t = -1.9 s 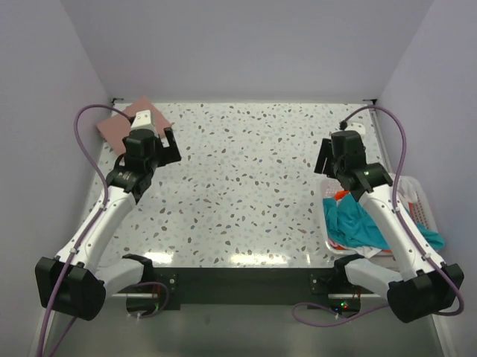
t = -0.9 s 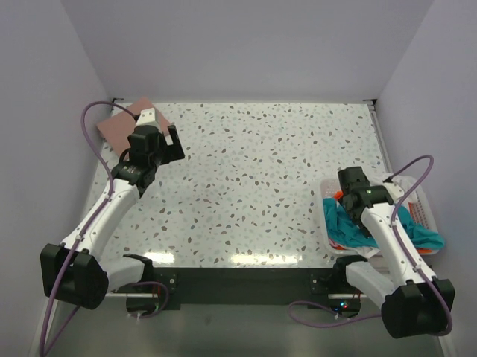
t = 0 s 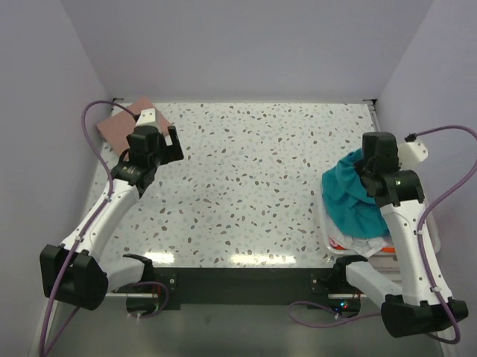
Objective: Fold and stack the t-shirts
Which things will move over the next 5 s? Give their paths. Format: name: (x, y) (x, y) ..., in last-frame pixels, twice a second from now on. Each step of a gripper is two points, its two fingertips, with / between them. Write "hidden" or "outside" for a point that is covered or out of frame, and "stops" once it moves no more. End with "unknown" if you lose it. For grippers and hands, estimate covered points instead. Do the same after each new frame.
teal t-shirt: (356, 195) (283, 121) (240, 142) (240, 156) (241, 159) (241, 159) (241, 159) (241, 159) (241, 159) (238, 144) (230, 143)
robot's left gripper: (153, 152)/(178, 147) (152, 151)/(178, 146) (150, 151)/(176, 146) (160, 153)/(185, 151) (171, 157)/(194, 155) (180, 158)/(199, 155) (185, 155)/(203, 152) (187, 154)/(199, 151) (200, 153)/(200, 153) (175, 118)/(175, 118) (148, 107)/(148, 107)
robot's right gripper: (365, 166)/(366, 166) (289, 86)/(289, 86) (273, 115)/(295, 122) (264, 160)/(287, 164) (245, 169)/(266, 171) (248, 174)/(269, 174) (253, 171)/(275, 172) (252, 165)/(273, 166) (259, 175)/(270, 175) (280, 152)/(280, 152) (310, 132)/(310, 132)

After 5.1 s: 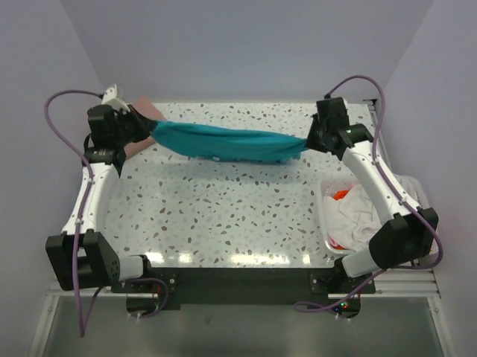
teal t-shirt: (229, 144) (238, 170) (238, 170) (238, 173) (247, 194) (252, 208) (252, 208) (252, 208) (252, 208) (246, 198) (231, 106)
robot's left gripper: (156, 124)/(156, 124) (175, 185)/(175, 185) (174, 183)/(174, 183) (174, 186)/(174, 186) (174, 186)/(174, 186) (175, 188)/(175, 188) (176, 187)/(176, 187) (176, 186)/(176, 186) (175, 186)/(175, 186) (172, 162)/(172, 162) (157, 64)/(157, 64)
robot's right gripper: (307, 143)/(312, 145) (284, 155)/(298, 158) (234, 152)/(247, 152) (229, 154)/(241, 154) (251, 183)/(263, 183) (252, 167)/(265, 166) (255, 162)/(267, 160) (256, 158)/(267, 157) (256, 160)/(260, 159) (271, 148)/(271, 148) (293, 61)/(293, 61)

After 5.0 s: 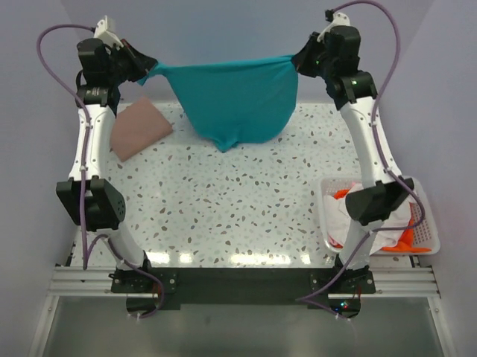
teal t-shirt: (230, 99) (224, 91) (229, 138) (223, 121) (216, 120) (220, 156) (226, 186) (226, 190) (226, 190) (226, 185) (225, 178)
robot's left gripper: (155, 61)/(155, 61) (130, 48)/(130, 48) (157, 75)/(157, 75) (151, 58)/(151, 58) (120, 60)/(120, 60) (146, 67)/(146, 67) (198, 129)/(213, 127) (179, 136)/(200, 134) (168, 170)/(190, 166) (168, 178)/(190, 174) (175, 159)/(195, 157)
robot's right gripper: (295, 58)/(295, 58) (330, 62)/(330, 62) (312, 73)/(312, 73) (304, 76)/(304, 76) (318, 77)/(318, 77) (321, 92)/(321, 92) (293, 113)/(309, 117) (275, 128)/(295, 130) (248, 170)/(266, 168) (252, 172)/(270, 171) (255, 165)/(274, 165)

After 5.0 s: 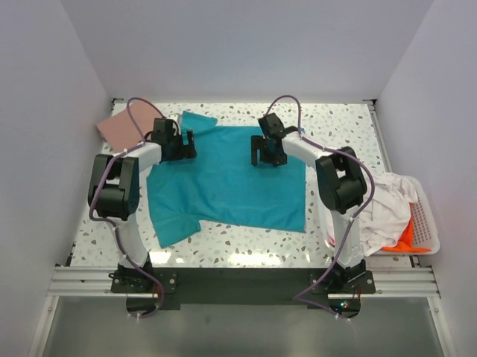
teal t-shirt: (225, 177) (230, 163) stops
robot's left gripper: (175, 157)/(196, 155) (186, 139)/(206, 138) (183, 136)/(203, 135) (157, 176)/(181, 170) (154, 210)/(175, 199) (159, 217)/(171, 210) (165, 215)/(167, 214) (162, 212)/(162, 212) (149, 208)/(149, 208) stops
robot's right gripper: (255, 164)/(274, 165) (259, 149)/(277, 151) (257, 149)/(276, 150) (258, 165)/(278, 164) (258, 175)/(278, 174) (260, 177)/(280, 176) (261, 178)/(281, 177) (277, 195)/(298, 195) (285, 204)/(299, 205) (288, 215)/(299, 216) (286, 221)/(293, 221)

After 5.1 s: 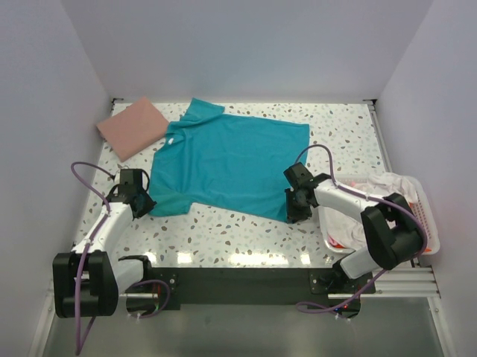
teal t-shirt: (230, 161) (230, 166) (230, 170) (231, 163) (231, 159) (231, 157) (231, 157) (231, 157) (231, 157) (228, 163) (226, 175)
robot's left gripper: (149, 208)/(149, 208) (147, 205)/(147, 205) (148, 202)/(148, 202) (154, 171)/(154, 171) (169, 144)/(169, 144) (174, 130)/(174, 130) (177, 129)/(177, 129) (169, 140)/(187, 134) (165, 165)/(182, 157) (162, 170)/(179, 162) (155, 191)/(174, 181)
robot's right gripper: (287, 222)/(291, 222) (291, 230)/(291, 230) (296, 233)/(296, 233) (296, 213)/(296, 213) (297, 192)/(297, 192) (297, 183)/(297, 183) (297, 181)/(297, 181) (284, 165)/(297, 167) (265, 173)/(278, 175) (267, 183)/(279, 185) (266, 206)/(279, 206)

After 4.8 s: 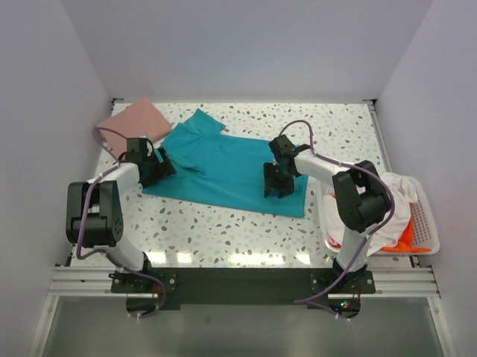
teal t-shirt: (226, 169) (227, 187) (227, 187) (227, 187) (227, 187) (227, 187) (227, 188) (226, 189) (222, 198) (221, 204) (221, 205)
robot's left gripper: (157, 182)/(175, 172) (152, 198)/(172, 187) (173, 195)/(192, 186) (181, 189)/(199, 180) (189, 174)/(206, 167) (198, 161)/(215, 154) (187, 169)/(205, 163) (180, 181)/(198, 175) (173, 194)/(192, 187) (164, 200)/(186, 192) (170, 160)/(191, 153)
robot's right gripper: (266, 197)/(278, 197) (271, 216)/(284, 216) (269, 207)/(282, 206) (271, 206)/(285, 205) (270, 204)/(284, 204) (268, 202)/(282, 202) (264, 201)/(277, 201) (264, 205)/(277, 205) (261, 214)/(274, 213) (260, 216)/(274, 214) (274, 171)/(289, 173)

